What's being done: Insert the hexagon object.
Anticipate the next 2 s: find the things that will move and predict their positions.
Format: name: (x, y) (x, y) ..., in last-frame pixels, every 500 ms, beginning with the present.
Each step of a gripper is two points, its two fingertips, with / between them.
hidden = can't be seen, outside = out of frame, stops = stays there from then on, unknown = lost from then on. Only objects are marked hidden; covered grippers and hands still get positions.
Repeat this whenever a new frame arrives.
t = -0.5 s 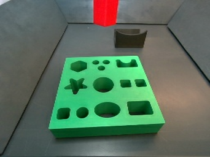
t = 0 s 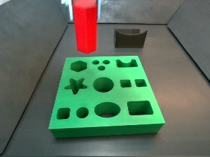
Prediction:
red hexagonal peg: (86, 26) (76, 48) (76, 51) (77, 51) (78, 60)
robot gripper: (72, 20)/(98, 20) (64, 44)/(87, 42) (64, 48)/(86, 46) (65, 48)/(87, 46) (67, 56)/(87, 56)

